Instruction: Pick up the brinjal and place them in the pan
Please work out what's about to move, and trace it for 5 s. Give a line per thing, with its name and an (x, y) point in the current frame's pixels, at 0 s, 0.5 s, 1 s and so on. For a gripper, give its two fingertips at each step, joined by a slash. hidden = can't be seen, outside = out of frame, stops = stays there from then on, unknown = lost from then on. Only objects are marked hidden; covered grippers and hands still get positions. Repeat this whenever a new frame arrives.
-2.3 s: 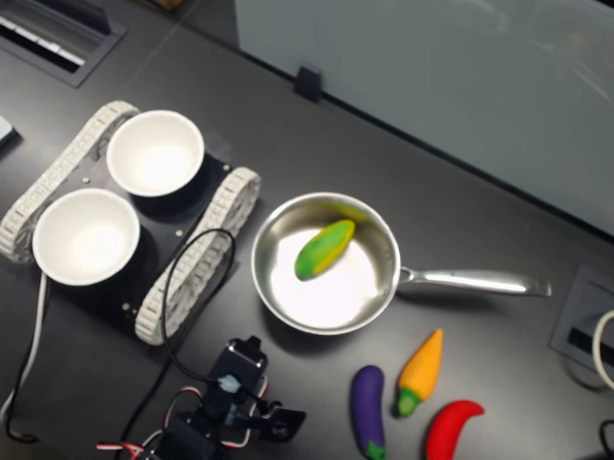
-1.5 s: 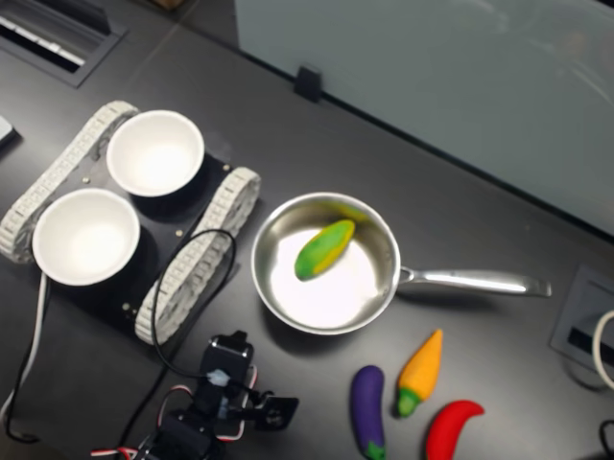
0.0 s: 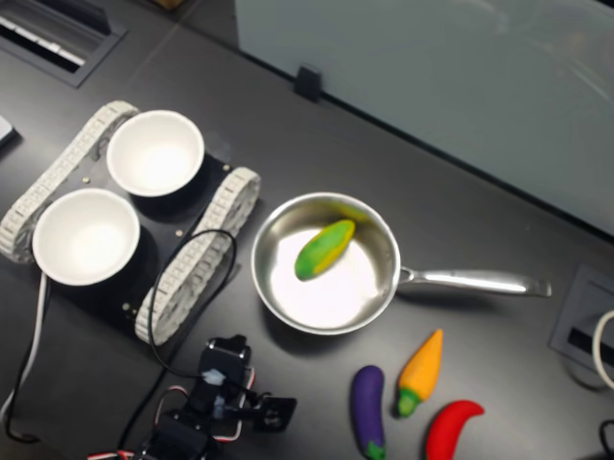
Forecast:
robot's right gripper: (241, 337)/(240, 338) (245, 337)/(244, 338) (254, 336)/(253, 338) (271, 342)/(270, 344) (281, 344)/(279, 345) (305, 346)/(304, 347) (340, 354)/(336, 356) (371, 361)/(350, 370) (405, 363)/(352, 384) (410, 367)/(346, 398) (404, 364)/(339, 404)

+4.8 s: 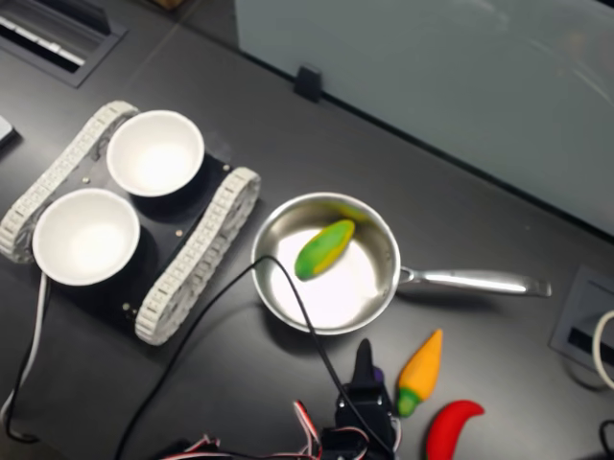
robot's right gripper: (400, 366)/(337, 402) (407, 365)/(342, 406) (409, 371)/(345, 412) (402, 386)/(340, 427) (398, 394)/(340, 436) (401, 370)/(351, 420) (391, 374)/(344, 425) (393, 379)/(348, 432) (390, 376)/(349, 430) (392, 373)/(354, 427) (385, 375)/(352, 424)

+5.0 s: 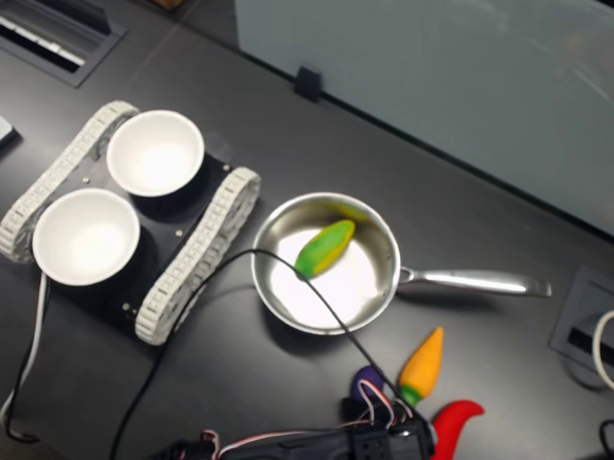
purple toy brinjal: (368, 412) (372, 407) (373, 403) (369, 399) (354, 371) (363, 358) (367, 342) (353, 317) (331, 301) (310, 293) (302, 288)
robot's right gripper: (385, 375)/(352, 424) (371, 387)/(350, 420) (355, 408)/(349, 418) (340, 397)/(334, 405) (317, 372)/(309, 380) (316, 364)/(307, 371) (344, 340)/(335, 346) (336, 311)/(328, 316) (326, 290)/(321, 296) (311, 281)/(307, 287) (302, 279)/(298, 285)

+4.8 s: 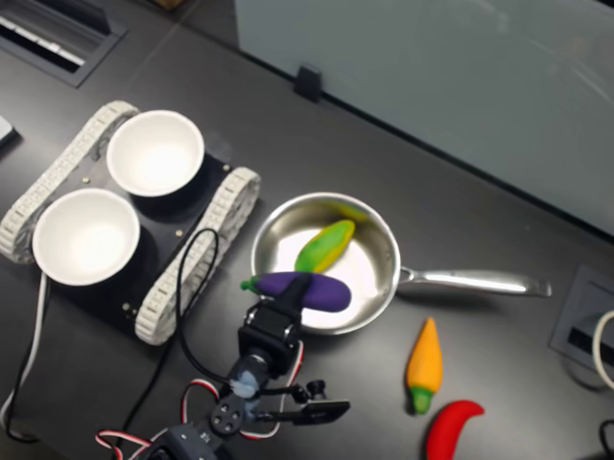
purple toy brinjal: (298, 290) (307, 286) (311, 279) (316, 273) (315, 275) (310, 278) stops
robot's right gripper: (300, 279)/(297, 285) (313, 275)/(308, 281) (330, 266)/(325, 272) (323, 265)/(318, 272) (339, 237)/(308, 275) (336, 228)/(301, 279) (308, 251)/(301, 264) (288, 259)/(287, 260) (271, 268)/(270, 269) (259, 280)/(259, 281) (259, 287)/(259, 288)

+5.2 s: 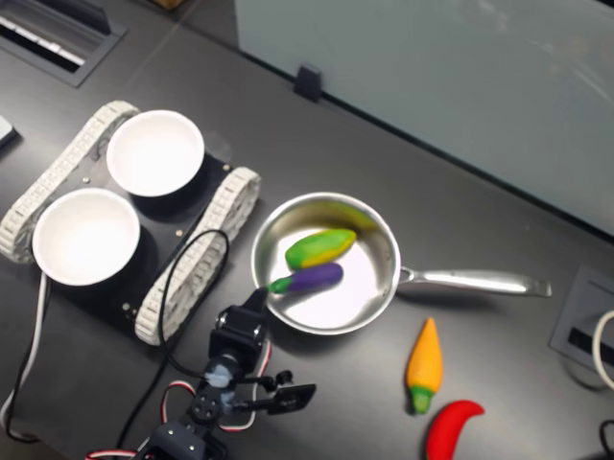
robot's right gripper: (259, 290)/(258, 292) (251, 309)/(250, 310) (245, 322)/(244, 324) (242, 332)/(241, 333) stops

